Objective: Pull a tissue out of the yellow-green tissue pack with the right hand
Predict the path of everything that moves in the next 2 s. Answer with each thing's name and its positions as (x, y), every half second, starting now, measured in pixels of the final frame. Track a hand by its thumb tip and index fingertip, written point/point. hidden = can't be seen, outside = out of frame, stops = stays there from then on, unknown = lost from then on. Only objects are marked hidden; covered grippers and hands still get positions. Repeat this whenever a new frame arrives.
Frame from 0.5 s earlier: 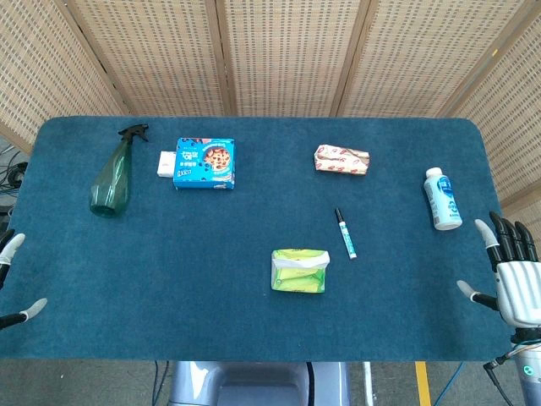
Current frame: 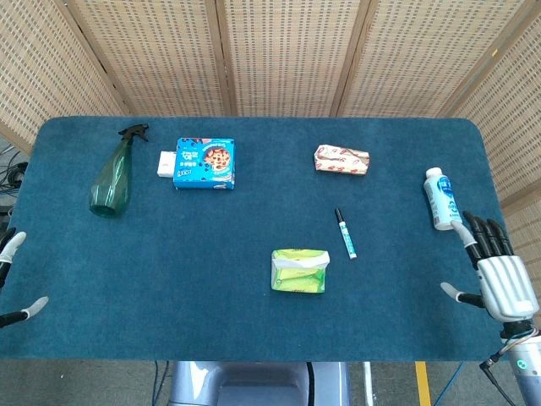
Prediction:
white tissue: (300, 261) (300, 261) (300, 261) (297, 256) (292, 250)
left hand: (47, 298)/(25, 233) (44, 290)/(19, 225) (43, 287)/(17, 222) stops
right hand: (441, 284)/(451, 222) (362, 283)/(337, 225) (322, 285)/(298, 250) (302, 258)/(295, 245) (298, 246)/(291, 233)

